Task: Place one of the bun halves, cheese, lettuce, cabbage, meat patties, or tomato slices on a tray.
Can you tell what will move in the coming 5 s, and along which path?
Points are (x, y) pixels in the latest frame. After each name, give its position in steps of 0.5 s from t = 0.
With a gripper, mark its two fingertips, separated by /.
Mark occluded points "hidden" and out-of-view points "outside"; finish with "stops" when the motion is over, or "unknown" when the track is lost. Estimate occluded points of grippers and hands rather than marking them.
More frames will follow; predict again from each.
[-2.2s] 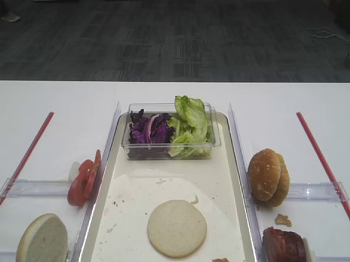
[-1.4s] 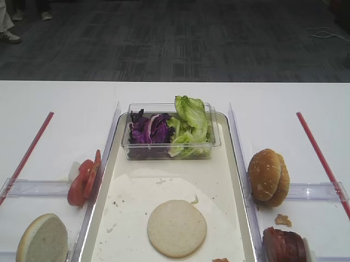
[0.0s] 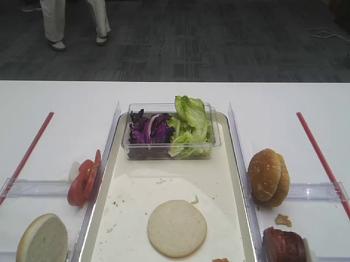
robot's right gripper: outside outside outside outside outside outside (323, 103)/(347, 102) (294, 91)/(316, 89) (230, 93)/(250, 91) (196, 105)/(216, 104) (189, 117)/(207, 115)

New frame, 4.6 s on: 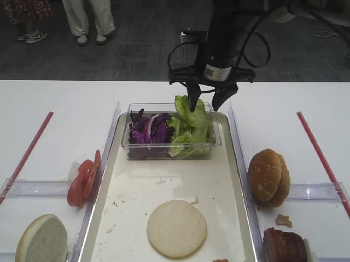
green lettuce leaf: (192, 116) (192, 116) (192, 116) (193, 117) (193, 117) (193, 116) (192, 115) (189, 109) (185, 102) (182, 95) (183, 103)
robot's right gripper: (193, 108)/(212, 107) (190, 117)/(208, 115) (189, 112)/(205, 110) (191, 108)/(207, 106) (193, 119)/(206, 117) (198, 121)/(204, 120) (202, 120)/(203, 120) (200, 108)/(202, 108) (195, 101)/(197, 101) (189, 94)/(191, 94) (195, 98)/(196, 98)

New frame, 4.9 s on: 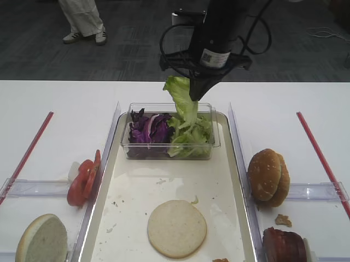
green lettuce leaf: (183, 99) (184, 128) (186, 157) (174, 193) (168, 213) (170, 224) (173, 229) (175, 231) (177, 233) (179, 230) (177, 227)
robot's right gripper: (193, 97)/(194, 97) (206, 120)/(208, 120) (199, 154)/(201, 153) (183, 187)/(185, 186) (167, 198)/(169, 197) (177, 216)/(179, 215) (176, 217)/(178, 216) (179, 220)/(181, 219) (180, 221)/(182, 220) (171, 227)/(190, 215) (168, 226)/(191, 212)

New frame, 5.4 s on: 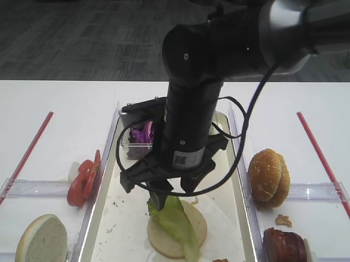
robot's right gripper: (157, 206)/(181, 193) (160, 190)/(183, 177) (163, 173)/(187, 162) (200, 144)/(223, 138) (254, 120)/(277, 119) (303, 112)/(327, 113) (313, 111)/(337, 112) (325, 118)/outside outside outside outside

